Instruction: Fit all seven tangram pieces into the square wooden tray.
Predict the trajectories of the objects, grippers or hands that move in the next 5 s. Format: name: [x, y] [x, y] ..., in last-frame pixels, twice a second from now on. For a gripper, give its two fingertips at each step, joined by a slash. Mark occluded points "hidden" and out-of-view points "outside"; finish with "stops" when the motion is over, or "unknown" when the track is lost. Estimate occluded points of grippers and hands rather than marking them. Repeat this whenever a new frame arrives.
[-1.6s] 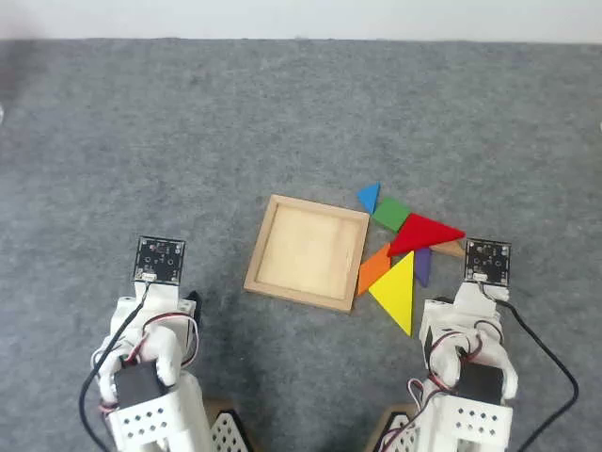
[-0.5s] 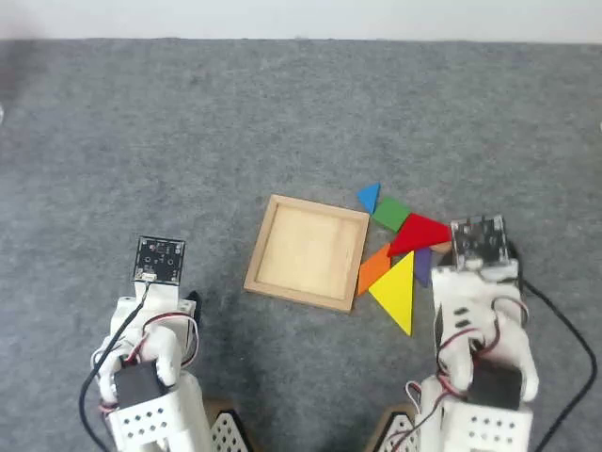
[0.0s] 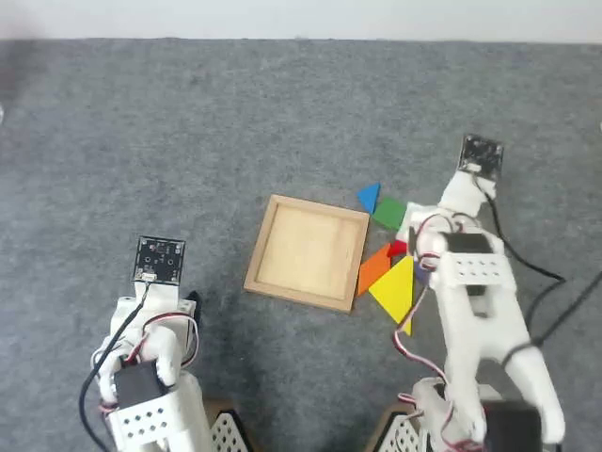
red large triangle: [421, 234] [421, 234] [421, 234] [422, 236] [425, 241] [427, 247] [415, 237] [416, 228] [424, 220] [423, 213] [422, 208]
brown small triangle: hidden hidden hidden hidden hidden [448, 255] [447, 255] hidden hidden [480, 250] [480, 249]
right gripper: [423, 226]/[440, 234] [420, 232]/[441, 242] [417, 238]/[442, 249] [418, 239]/[445, 252] [426, 234]/[453, 245] [434, 230]/[460, 239] [417, 224]/[447, 230] [408, 222]/[438, 228] [427, 212]/[456, 229] [421, 199]/[449, 222] [415, 191]/[443, 218]

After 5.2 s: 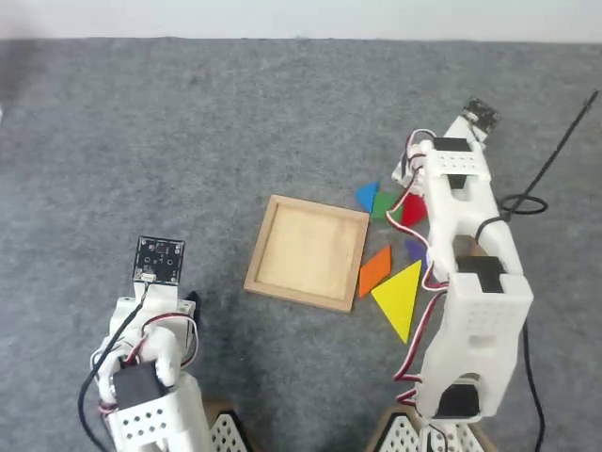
red large triangle: [422, 205] [420, 201] [418, 198] [418, 195] [416, 192] [414, 189] [415, 188] [418, 185] [422, 182] stops
right gripper: [413, 188]/[441, 217] [406, 186]/[434, 213] [403, 183]/[432, 210] [405, 179]/[433, 206] [407, 175]/[434, 202] [406, 172]/[434, 197] [401, 171]/[433, 188] [398, 171]/[434, 182] [404, 167]/[439, 181] stops

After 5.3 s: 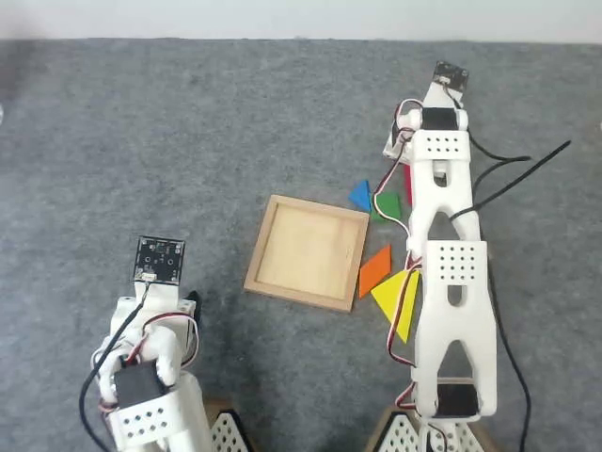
red large triangle: [423, 181] [435, 181] [442, 185] [444, 190] [445, 195] stops
right gripper: [405, 165]/[439, 181] [420, 168]/[453, 185] [424, 169]/[457, 184] [427, 171]/[461, 184] [430, 174]/[465, 185] [433, 177]/[468, 186] [424, 192]/[463, 209] [420, 208]/[458, 237] [422, 198]/[460, 230] [427, 187]/[461, 221] [432, 175]/[463, 212]

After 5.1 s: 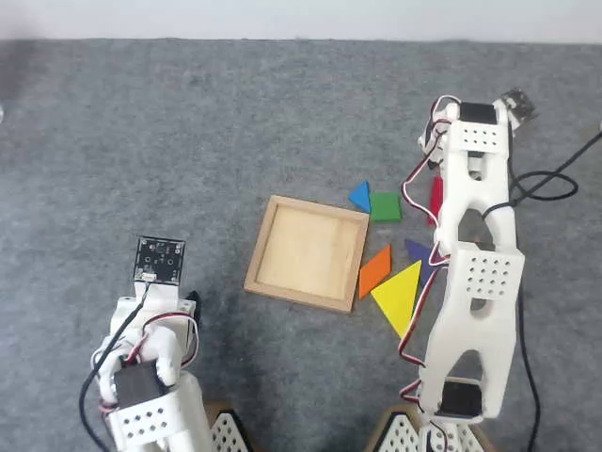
red large triangle: [448, 196] [446, 194] [446, 194] [446, 194] [447, 192] [399, 174] [313, 132] [303, 126] stops
yellow large triangle: [399, 298] [399, 298] [399, 298] [399, 298] [399, 298] [399, 298] [399, 298] [399, 298] [400, 295] [401, 292] [405, 283]
right gripper: [434, 173]/[463, 210] [432, 172]/[461, 209] [432, 172]/[461, 209] [431, 174]/[459, 208] [432, 176]/[457, 205] [426, 179]/[444, 195] [407, 173]/[426, 184] [406, 178]/[429, 180] [398, 217]/[426, 216] [387, 264]/[419, 261] [383, 294]/[418, 290]

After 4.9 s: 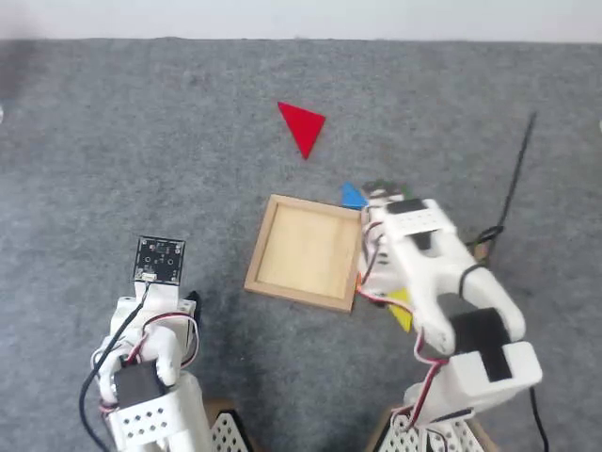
yellow large triangle: [402, 289] [420, 259] [439, 229] [440, 227] [453, 234] [453, 241] [450, 240] [447, 239] [434, 239] [409, 235] [376, 225]
purple medium triangle: hidden hidden [423, 238] [423, 238] [424, 238] [426, 248] [426, 250] stops
right gripper: [379, 301]/[414, 297] [400, 266]/[435, 263] [420, 232]/[455, 230] [420, 217]/[457, 237] [430, 218]/[467, 256] [425, 244]/[481, 255] [421, 239]/[471, 247] [419, 237]/[467, 243] [416, 232]/[444, 235] [402, 226]/[417, 228] [368, 216]/[385, 217]

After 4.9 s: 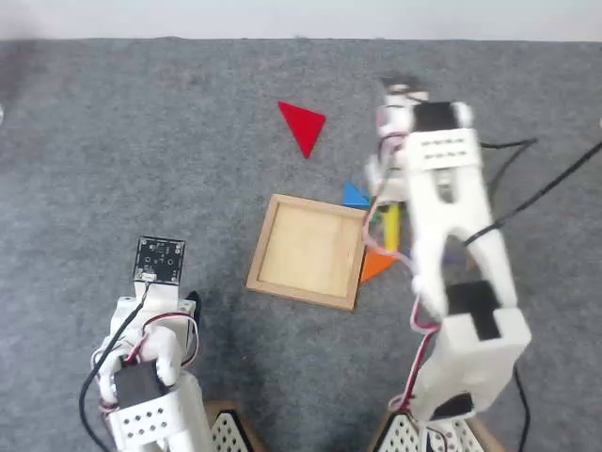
yellow large triangle: [391, 224] [315, 230] [300, 235] [300, 239] [288, 241] [282, 246] stops
right gripper: [383, 215]/[400, 216] [308, 221]/[324, 221] [295, 224]/[313, 224] [297, 226]/[318, 226] [288, 230]/[311, 228] [285, 230]/[309, 226] [364, 217]/[387, 212] [430, 250]/[451, 243] [420, 266]/[441, 260] [421, 278]/[442, 273] [436, 271]/[456, 270]

